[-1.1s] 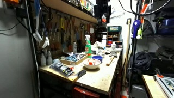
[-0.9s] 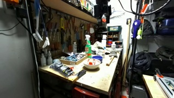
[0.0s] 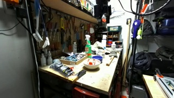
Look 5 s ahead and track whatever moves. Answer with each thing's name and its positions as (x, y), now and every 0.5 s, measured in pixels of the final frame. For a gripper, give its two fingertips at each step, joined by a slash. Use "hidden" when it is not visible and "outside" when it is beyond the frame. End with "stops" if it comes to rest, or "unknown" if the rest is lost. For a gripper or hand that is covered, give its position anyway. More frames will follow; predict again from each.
gripper: (108, 24)/(101, 26) (108, 24)/(101, 26) (108, 24)/(101, 26) (108, 24)/(101, 26) (108, 24)/(101, 26) (108, 24)/(101, 27) (106, 34)/(96, 37) (107, 43)/(96, 46) (106, 43)/(96, 46) (106, 50)/(95, 52) (103, 52)/(91, 54)

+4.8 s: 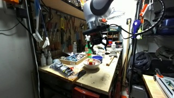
small red and white box: (92, 62) (92, 62) (92, 62) (91, 62) (91, 62) (92, 62) (92, 62) (92, 62) (92, 62) (95, 57) (98, 52)
gripper: (106, 51)/(94, 53) (98, 55)/(88, 54) (99, 59)/(89, 59) (98, 62)/(87, 61) (96, 63)/(86, 61) (96, 61)/(86, 59) (97, 61)/(87, 60) (98, 63)/(88, 62) (96, 65)/(89, 64) (95, 54)/(88, 53) (102, 53)/(96, 52)

